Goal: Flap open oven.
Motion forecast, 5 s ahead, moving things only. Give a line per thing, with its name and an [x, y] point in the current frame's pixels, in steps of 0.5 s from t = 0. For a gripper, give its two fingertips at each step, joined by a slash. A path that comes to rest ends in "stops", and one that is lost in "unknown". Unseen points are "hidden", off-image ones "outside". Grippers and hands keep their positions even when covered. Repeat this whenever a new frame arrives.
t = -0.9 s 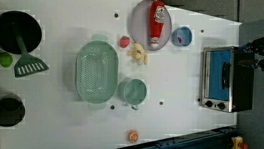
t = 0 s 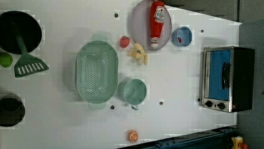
blue toaster oven door: [218, 75] [218, 75] [218, 75] [218, 75] [218, 75] [218, 75] [218, 75] [218, 75] [216, 75] [211, 75] [201, 75]
robot gripper: outside outside [243, 94]/[246, 93] [242, 85]/[245, 85] [235, 82]/[238, 82] [230, 78]/[233, 78] [226, 77]/[229, 77] [225, 76]/[227, 76] [220, 76]/[222, 76] [209, 75]/[211, 75] [192, 75]/[195, 75]

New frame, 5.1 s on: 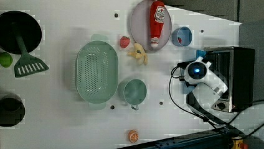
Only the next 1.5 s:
robot gripper: [189, 75]/[191, 75] [184, 75]/[187, 75] [185, 75]/[191, 72] [207, 68]/[213, 63]

